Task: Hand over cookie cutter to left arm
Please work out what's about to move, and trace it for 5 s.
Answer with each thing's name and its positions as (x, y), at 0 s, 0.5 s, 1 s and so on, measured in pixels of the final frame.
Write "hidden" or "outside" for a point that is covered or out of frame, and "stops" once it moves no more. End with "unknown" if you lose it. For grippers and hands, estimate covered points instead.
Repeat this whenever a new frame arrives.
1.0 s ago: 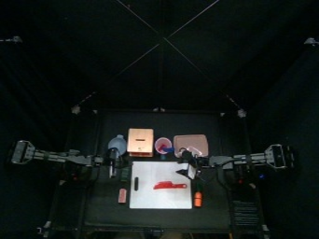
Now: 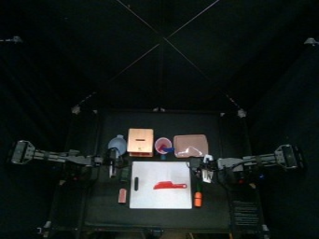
metal cookie cutter: (197, 173) (197, 173) (192, 174) (180, 174) (165, 171) (155, 169) (154, 168) (153, 167) (153, 167) (151, 165) (141, 159)
robot's left gripper: (128, 165) (128, 165) (128, 165) (128, 165) (132, 166) (143, 167) (147, 166) (150, 165) (150, 165) (149, 164) (139, 159)
robot's right gripper: (199, 171) (198, 171) (195, 171) (183, 169) (169, 167) (159, 163) (158, 163) (157, 163) (158, 163) (159, 163) (168, 165)

